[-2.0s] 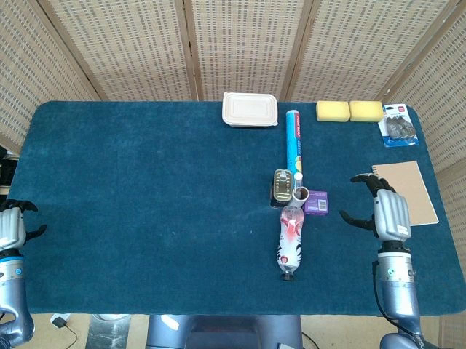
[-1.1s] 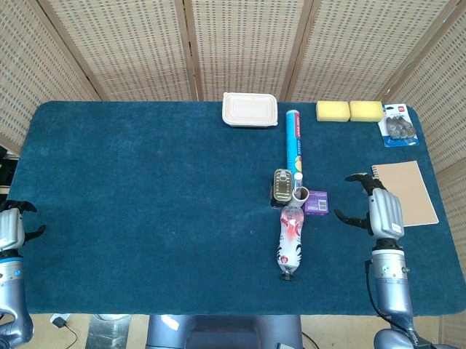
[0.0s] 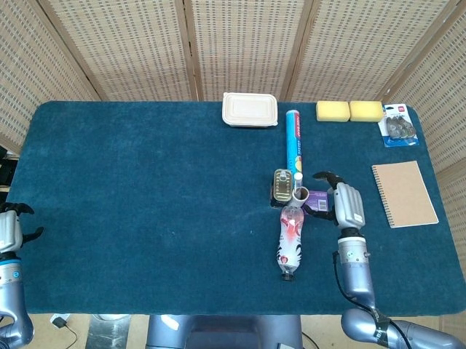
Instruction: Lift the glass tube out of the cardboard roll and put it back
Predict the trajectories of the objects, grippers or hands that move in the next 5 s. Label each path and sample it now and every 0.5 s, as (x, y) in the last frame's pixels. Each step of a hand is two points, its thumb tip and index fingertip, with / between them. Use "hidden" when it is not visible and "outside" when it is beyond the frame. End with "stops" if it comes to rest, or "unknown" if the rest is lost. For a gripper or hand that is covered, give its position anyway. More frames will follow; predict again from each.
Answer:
left robot hand: (43, 228)/(34, 214) (40, 230)/(30, 216) (37, 233)/(27, 219) stops
right robot hand: (304, 206)/(313, 176) (294, 203)/(303, 175) (289, 202)/(299, 173) (290, 200)/(301, 173) (291, 200)/(302, 176) (292, 197)/(302, 185) (290, 197)/(300, 184) (289, 195)/(299, 182) stops

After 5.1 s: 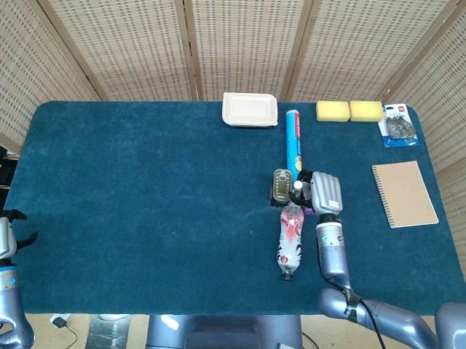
glass tube with white cap: (296, 195) (295, 195) (294, 192) (295, 187) (298, 184) (301, 179) (306, 177) (311, 177) (316, 176) (315, 175) (301, 175)
right robot hand: (289, 192)/(297, 183) (288, 191)/(296, 182) (286, 189)/(294, 180) (286, 185)/(295, 176) (289, 182)/(298, 172) (291, 177)/(301, 168) (296, 175)/(305, 166) (301, 172)/(310, 166) (304, 169)/(312, 167) (298, 169)/(307, 167) (285, 173)/(293, 169)

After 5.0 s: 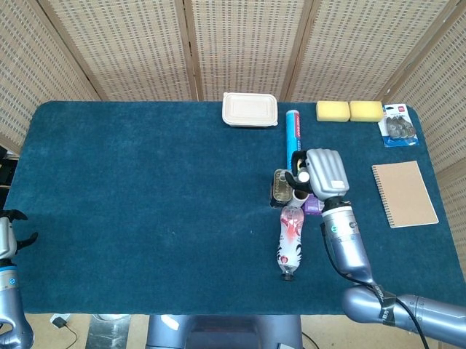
glass tube with white cap: (301, 175) (294, 187) (296, 184) (294, 193) (272, 208) (261, 206) (260, 196) (262, 189) (256, 196) (245, 203) (248, 190)
right robot hand: (285, 173)/(293, 169) (275, 189)/(284, 184) (279, 179)/(289, 176) (276, 187)/(286, 185) (254, 205)/(263, 202) (244, 203)/(252, 201) (243, 194)/(251, 191) (244, 186)/(253, 183) (242, 193)/(250, 190) (232, 200)/(239, 198) (234, 188)/(242, 186)

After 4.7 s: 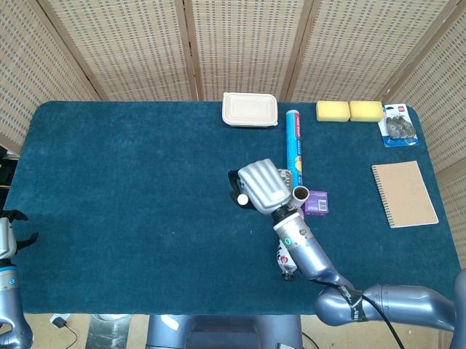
glass tube with white cap: (245, 196) (250, 187) (279, 167) (303, 155) (313, 164) (305, 175) (302, 179) (298, 181) stops
right robot hand: (231, 193)/(238, 190) (237, 185)/(244, 182) (265, 168)/(272, 165) (290, 159)/(297, 155) (301, 168)/(308, 163) (293, 179)/(300, 173) (291, 183)/(296, 176) (286, 184)/(292, 178) (281, 184)/(287, 178) (281, 182)/(286, 176) (283, 182)/(288, 174)

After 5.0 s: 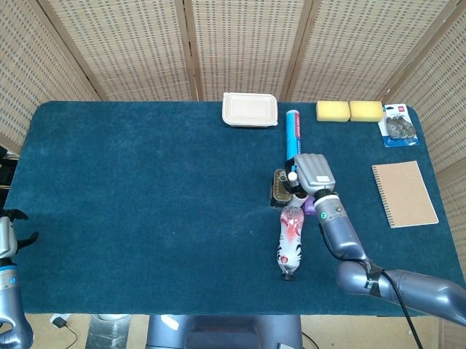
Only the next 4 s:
right robot hand: (283, 182)/(288, 174) (287, 185)/(292, 176) (288, 187)/(294, 177) (288, 188)/(293, 177) (288, 188)/(293, 176) (289, 188)/(292, 174) (290, 190)/(290, 168) (294, 187)/(292, 159) (299, 182)/(297, 151)

